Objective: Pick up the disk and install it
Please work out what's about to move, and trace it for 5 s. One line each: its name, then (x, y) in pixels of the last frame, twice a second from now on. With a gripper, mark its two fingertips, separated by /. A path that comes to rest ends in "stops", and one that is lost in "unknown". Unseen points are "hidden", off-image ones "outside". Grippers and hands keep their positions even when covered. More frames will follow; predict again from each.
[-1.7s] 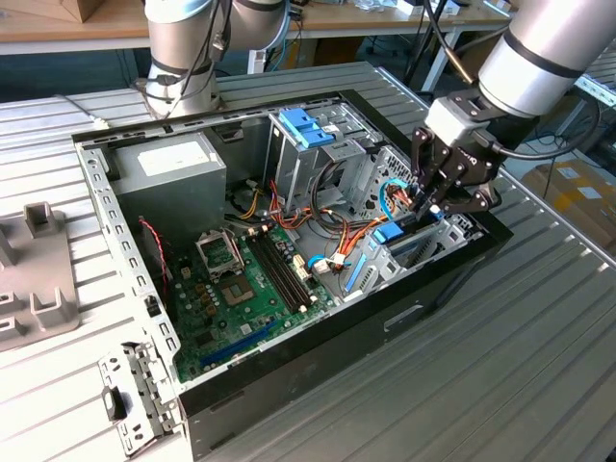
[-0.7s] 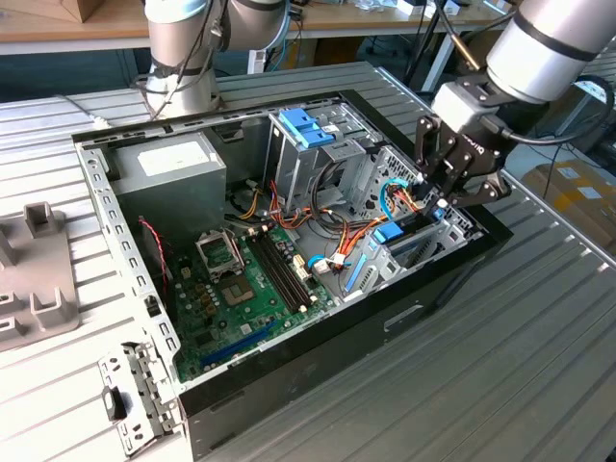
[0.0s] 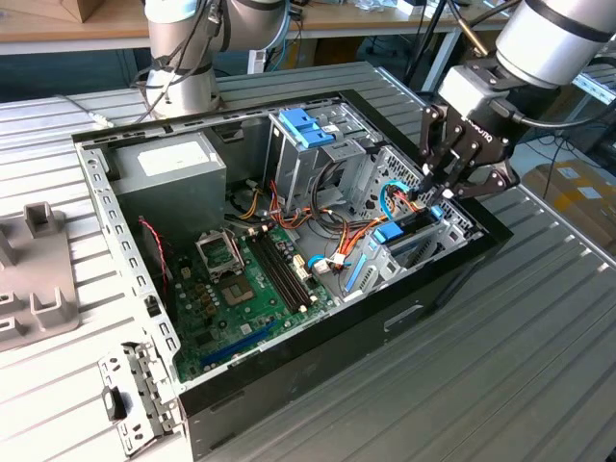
gripper: (427, 190)/(437, 202) (432, 195)/(432, 195) (437, 192)/(437, 193) (443, 189)/(443, 189) (444, 188)/(444, 188) (444, 188)/(444, 188) (444, 188)/(444, 188) (438, 181)/(450, 196) (433, 183)/(446, 198) (426, 185)/(439, 200) (424, 183)/(437, 198)

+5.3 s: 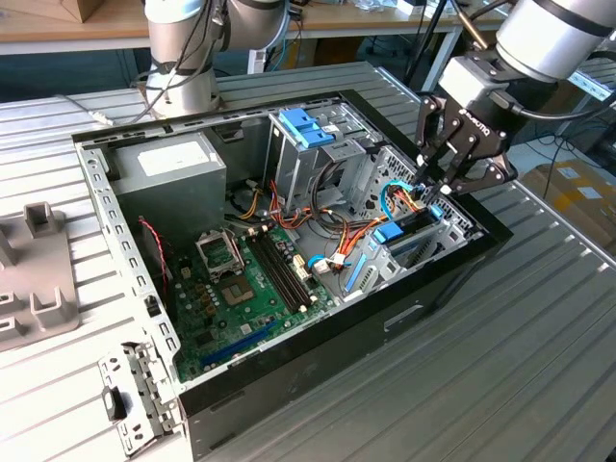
gripper: (420, 183)/(433, 198) (417, 186)/(430, 201) (417, 188)/(430, 203) (421, 193)/(426, 199) (422, 194)/(425, 198) (422, 194)/(425, 198) (424, 197)/(427, 201) (425, 201)/(428, 204) (425, 204)/(428, 207) stops

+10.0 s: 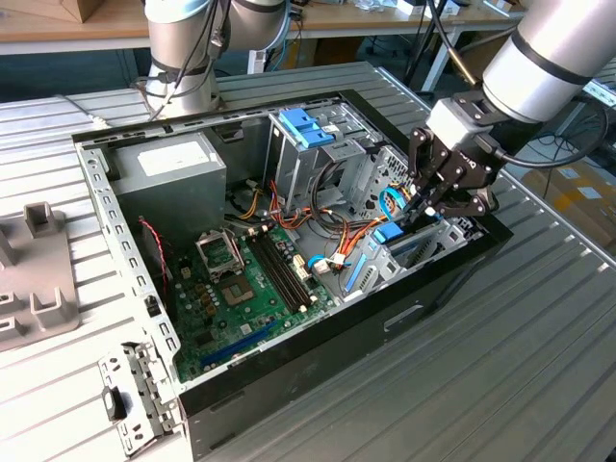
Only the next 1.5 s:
gripper: (414, 209)/(420, 217) (413, 207)/(422, 218) (417, 199)/(427, 211) (421, 205)/(422, 205)

